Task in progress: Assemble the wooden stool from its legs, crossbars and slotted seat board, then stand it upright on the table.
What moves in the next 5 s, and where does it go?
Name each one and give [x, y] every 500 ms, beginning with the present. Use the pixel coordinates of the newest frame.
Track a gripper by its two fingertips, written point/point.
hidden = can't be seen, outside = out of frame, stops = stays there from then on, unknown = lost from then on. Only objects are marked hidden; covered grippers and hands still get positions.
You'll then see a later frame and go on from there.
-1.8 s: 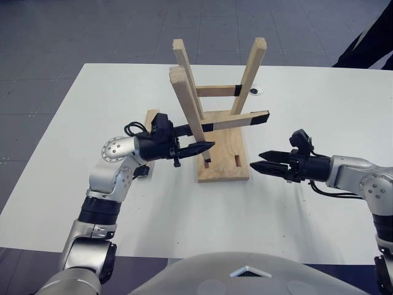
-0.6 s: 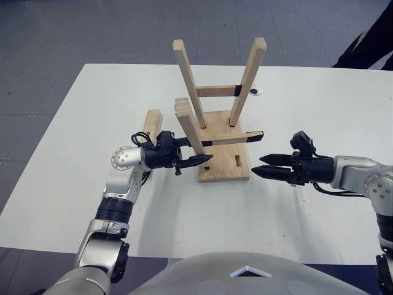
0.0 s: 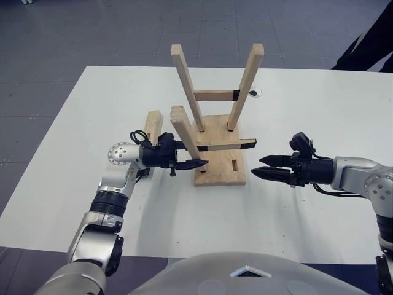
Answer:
slotted wooden seat board: [219, 149] [224, 150] [225, 151] [224, 152] [223, 157] [223, 156] [226, 147] [229, 138] [229, 136] [230, 136] [233, 133]
wooden stool leg: [189, 138] [187, 143] [189, 141] [188, 145] [187, 157] [188, 154] [193, 140] [197, 127] [198, 124] [198, 123] [195, 119]
wooden stool leg: [188, 87] [201, 85] [206, 84] [203, 85] [196, 92] [197, 91] [202, 82] [207, 74] [208, 73] [209, 72] [212, 69]
wooden stool leg: [246, 85] [259, 88] [264, 90] [261, 90] [257, 94] [258, 92] [261, 85] [263, 77] [264, 76] [265, 74] [267, 70]
wooden crossbar with two taped ends: [226, 146] [227, 151] [229, 152] [229, 154] [230, 162] [230, 160] [232, 148] [235, 136] [235, 133] [235, 132] [234, 127]
wooden crossbar with one taped end: [217, 95] [229, 95] [233, 96] [231, 97] [227, 103] [227, 101] [231, 92] [234, 84] [235, 82] [236, 82] [238, 78]
left gripper: [209, 162]/[196, 145] [209, 164]/[203, 145] [209, 164]/[206, 145] [208, 169]/[205, 148] [203, 189]/[201, 162] [197, 186]/[191, 162] [169, 101]/[158, 88] [142, 17]/[126, 15] [230, 29]/[212, 26] [225, 10]/[205, 9] [223, 59]/[207, 54]
right gripper: [251, 171]/[259, 160] [248, 169]/[257, 159] [246, 168]/[256, 158] [244, 167]/[255, 157] [245, 169]/[257, 158] [247, 168]/[259, 158] [246, 168]/[257, 158] [245, 168]/[256, 159] [243, 159]/[256, 151] stops

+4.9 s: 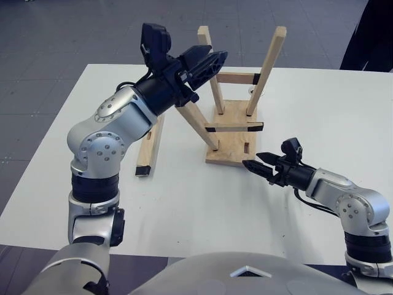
wooden stool leg: [195, 119] [198, 119] [200, 119] stops
wooden stool leg: [149, 143] [149, 143] [149, 143] [149, 143] [170, 80] [192, 17] [243, 11] [267, 15] [271, 27] [268, 38] [268, 61]
left gripper: [228, 52]/[212, 46] [203, 88]/[187, 84] [178, 124]/[162, 122] [153, 160]/[136, 160] [176, 87]/[156, 87] [198, 15]/[175, 15] [244, 12]/[224, 14] [259, 26]/[241, 28] [260, 41]/[242, 43] [259, 44]/[239, 45] [239, 33]/[213, 35]
right gripper: [242, 162]/[256, 154] [244, 161]/[257, 154] [245, 161]/[259, 153] [247, 160]/[260, 153] [289, 107]/[288, 106] [331, 54]/[316, 60] [323, 9]/[284, 17] [295, 0]/[255, 2] [278, 0]/[253, 0] [270, 0]/[253, 2] [262, 21]/[253, 28]

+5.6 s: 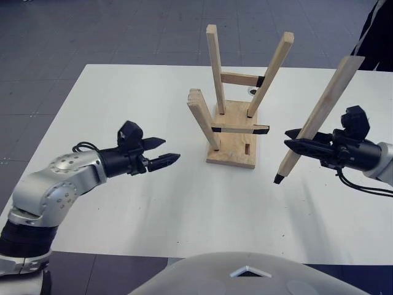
slotted wooden seat board: [234, 133] [234, 133] [234, 133] [231, 134] [228, 134] [225, 134] [225, 134] [225, 134] [230, 137] [235, 141] [234, 143]
wooden stool leg: [203, 119] [203, 119] [203, 119] [197, 117] [189, 114] [184, 112] [184, 112] [184, 112] [193, 118] [203, 126] [196, 126]
wooden stool leg: [320, 115] [302, 111] [290, 113] [285, 115] [284, 114] [285, 116] [287, 122] [286, 111] [294, 108] [303, 117] [294, 146]
wooden stool leg: [216, 68] [216, 68] [216, 68] [216, 68] [216, 66] [217, 66] [217, 66] [217, 66] [218, 69] [221, 73] [223, 74]
wooden stool leg: [271, 73] [271, 73] [271, 73] [270, 75] [270, 77] [270, 79] [270, 79] [270, 79] [273, 79] [277, 80] [279, 86]
wooden crossbar with two taped ends: [239, 128] [239, 128] [239, 128] [233, 128] [224, 128] [219, 128] [219, 128] [219, 128] [229, 132] [241, 138] [233, 141]
wooden crossbar with one taped end: [242, 79] [242, 79] [242, 79] [242, 79] [242, 80] [241, 81] [241, 81] [241, 81] [244, 83] [248, 86] [249, 89]
left gripper: [181, 155]/[166, 141] [199, 158]/[184, 144] [197, 149]/[182, 135] [180, 133]/[164, 120] [163, 117]/[145, 106] [152, 107]/[134, 96] [153, 104]/[134, 92] [186, 126]/[170, 114] [195, 140]/[180, 128] [189, 148]/[174, 135] [185, 148]/[170, 135]
right gripper: [284, 142]/[285, 132] [273, 133]/[277, 122] [263, 131]/[269, 120] [256, 132]/[264, 121] [251, 132]/[260, 119] [248, 132]/[259, 119] [249, 133]/[263, 121] [255, 127]/[265, 114] [263, 125]/[272, 112] [268, 133]/[277, 119] [257, 160]/[263, 143]

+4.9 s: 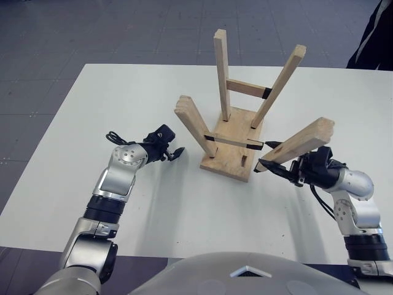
slotted wooden seat board: [234, 143] [232, 144] [230, 144] [227, 149] [223, 151] [223, 144] [228, 135] [231, 134] [233, 134] [233, 135] [240, 133]
wooden stool leg: [196, 126] [193, 125] [190, 125] [190, 135] [186, 143] [182, 137] [190, 114] [194, 114] [197, 113] [196, 113] [204, 109]
wooden stool leg: [297, 145] [286, 148] [275, 151] [275, 148] [271, 144] [265, 137] [262, 128] [266, 127] [270, 127] [267, 128] [275, 126]
wooden stool leg: [223, 74] [222, 75] [222, 76] [211, 82] [199, 85] [198, 80] [218, 69] [221, 67] [224, 66] [226, 68] [235, 65]
wooden stool leg: [279, 85] [278, 87] [276, 88] [269, 90] [259, 87] [256, 81] [270, 79] [275, 77] [278, 76] [279, 79] [288, 78]
wooden crossbar with two taped ends: [233, 141] [230, 141] [227, 141] [229, 148] [227, 151] [223, 144] [225, 128] [229, 127] [232, 127] [231, 128] [238, 125]
wooden crossbar with one taped end: [249, 89] [248, 90] [247, 90] [238, 95] [228, 95] [226, 89] [243, 82] [246, 80] [249, 79] [250, 81] [259, 79]
left gripper: [185, 147]/[170, 135] [185, 148]/[171, 136] [186, 149]/[171, 136] [186, 150]/[171, 137] [187, 146]/[173, 133] [183, 135]/[167, 125] [166, 127]/[147, 124] [182, 118]/[163, 110] [189, 111]/[171, 100] [161, 114]/[143, 109] [195, 118]/[179, 111]
right gripper: [259, 160]/[265, 143] [250, 160]/[258, 144] [241, 160]/[251, 144] [241, 164]/[248, 147] [239, 165]/[244, 147] [235, 158]/[241, 141] [235, 145]/[245, 130] [239, 144]/[249, 130] [242, 144]/[252, 130] [240, 146]/[251, 131] [247, 144]/[257, 130]

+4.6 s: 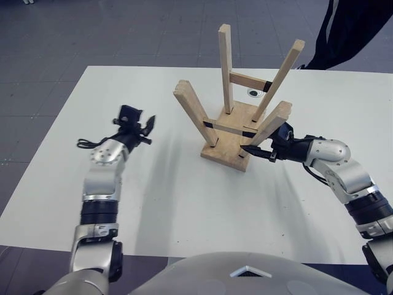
slotted wooden seat board: [233, 135] [241, 133] [239, 130] [239, 130] [239, 129] [231, 127] [227, 128] [227, 128] [229, 127] [234, 125] [234, 124]
wooden stool leg: [196, 113] [206, 108] [205, 103] [206, 100] [206, 100] [209, 115] [209, 121] [209, 121] [209, 118] [209, 110] [208, 109]
wooden stool leg: [266, 128] [278, 126] [270, 125] [273, 123] [274, 122] [279, 111] stops
wooden stool leg: [227, 68] [238, 65] [241, 64] [243, 61] [241, 60] [206, 64] [193, 69] [193, 70] [199, 68] [212, 61] [213, 61]
wooden stool leg: [279, 80] [290, 77] [290, 79] [293, 77] [292, 76] [261, 64] [248, 62] [248, 63] [253, 63] [266, 63] [267, 63]
wooden crossbar with two taped ends: [230, 128] [239, 125] [237, 121] [238, 119] [239, 119] [242, 121] [243, 122] [243, 122] [243, 121] [243, 118] [242, 117]
wooden crossbar with one taped end: [251, 82] [262, 79] [263, 78] [265, 77] [264, 76] [233, 73] [221, 74] [221, 75] [226, 74] [238, 70] [239, 69]
left gripper: [155, 115]/[137, 111] [205, 119]/[189, 111] [193, 103]/[181, 94] [190, 137]/[174, 128] [208, 140]/[193, 130] [196, 142]/[181, 133] [189, 141]/[174, 133] [188, 142]/[173, 134] [188, 144]/[173, 136] [188, 146]/[174, 138] [195, 130]/[181, 122]
right gripper: [240, 146]/[251, 132] [249, 144]/[259, 129] [244, 140]/[255, 126] [269, 160]/[284, 149] [274, 120]/[291, 111] [305, 68]/[325, 64] [297, 33]/[321, 33] [284, 9]/[309, 10] outside [294, 0]/[316, 0] [300, 96]/[323, 92]

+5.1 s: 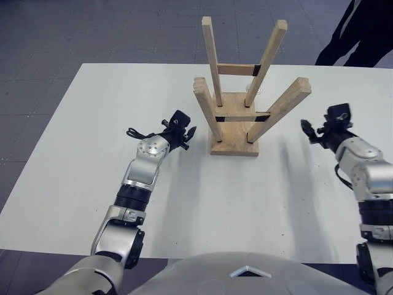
slotted wooden seat board: [234, 124] [230, 124] [225, 124] [223, 125] [224, 123] [226, 122] [227, 120] [229, 152] [228, 163] [227, 156] [225, 152]
wooden stool leg: [208, 109] [203, 109] [206, 114] [207, 115] [210, 114] [212, 111] [214, 109] [254, 158] [274, 173] [279, 153] [282, 140]
wooden stool leg: [279, 109] [274, 109] [274, 102] [273, 102] [275, 100] [277, 96] [279, 93] [234, 91] [216, 96] [204, 94] [196, 92]
wooden stool leg: [212, 61] [206, 61] [191, 65] [189, 67] [190, 67] [191, 65] [193, 64] [182, 113] [179, 136] [182, 137] [184, 137]
wooden stool leg: [266, 63] [260, 62] [245, 60] [242, 60] [242, 59] [243, 58] [244, 56] [283, 107] [290, 118] [278, 104] [270, 94]
wooden crossbar with two taped ends: [242, 117] [238, 117] [240, 116] [240, 116] [241, 114] [243, 112] [245, 110] [211, 116] [201, 125] [197, 123] [195, 122]
wooden crossbar with one taped end: [239, 69] [233, 69] [219, 70] [216, 72] [217, 71] [218, 69] [219, 67] [261, 131] [274, 147] [270, 132] [268, 122]
left gripper: [196, 126]/[183, 118] [207, 136]/[194, 128] [217, 143]/[206, 134] [183, 147]/[169, 138] [175, 147]/[160, 138] [176, 147]/[161, 137] [177, 146]/[162, 137] [175, 145]/[160, 135] [175, 149]/[160, 139] [181, 154]/[168, 142] [183, 159]/[171, 145]
right gripper: [302, 120]/[325, 115] [254, 130]/[270, 119] [279, 127]/[299, 118] [240, 147]/[256, 134] [226, 147]/[238, 135] [222, 142]/[232, 132] [218, 136]/[225, 129] [244, 176]/[252, 164] [273, 179]/[280, 166] [270, 159]/[278, 147] [271, 153]/[279, 140]

